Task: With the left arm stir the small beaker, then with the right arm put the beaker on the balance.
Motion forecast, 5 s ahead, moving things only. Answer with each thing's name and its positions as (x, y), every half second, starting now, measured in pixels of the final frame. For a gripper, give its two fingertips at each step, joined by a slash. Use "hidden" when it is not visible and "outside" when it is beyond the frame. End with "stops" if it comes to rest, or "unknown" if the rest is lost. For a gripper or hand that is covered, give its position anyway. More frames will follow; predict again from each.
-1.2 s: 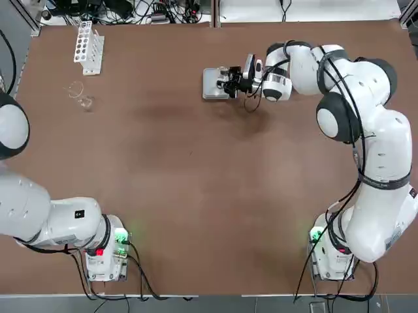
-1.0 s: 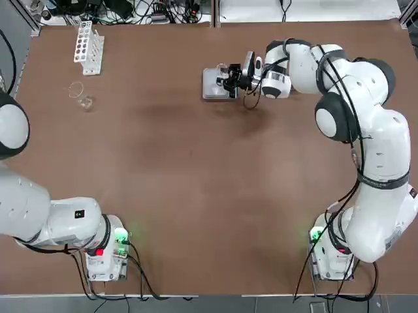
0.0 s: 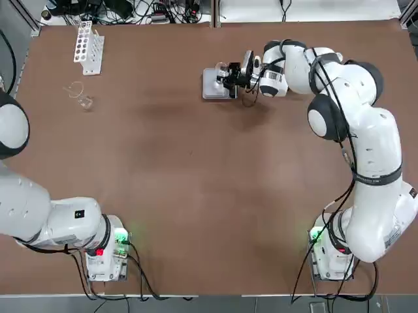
right gripper: (221, 68)/(217, 79) (222, 67)/(218, 78) (225, 63)/(219, 78) (226, 64)/(220, 80) (227, 64)/(221, 78) (231, 54)/(225, 68) (236, 44)/(228, 58) (238, 40)/(232, 49) (239, 35)/(236, 40) (241, 29)/(240, 34) (246, 27)/(254, 30)

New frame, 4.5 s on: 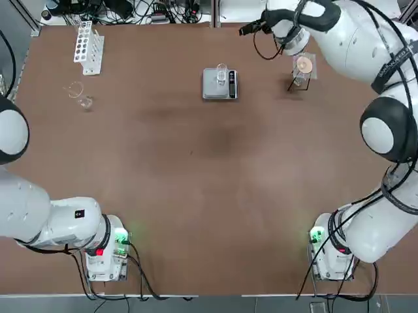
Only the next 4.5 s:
right gripper: (241, 29)/(240, 34) (246, 27)/(254, 30) (252, 25)/(268, 27) (270, 24)/(289, 26) (301, 20)/(323, 22) (326, 19)/(349, 22) (341, 11)/(365, 15) (355, 2)/(380, 6) (356, 4)/(383, 8) (355, 8)/(381, 10)

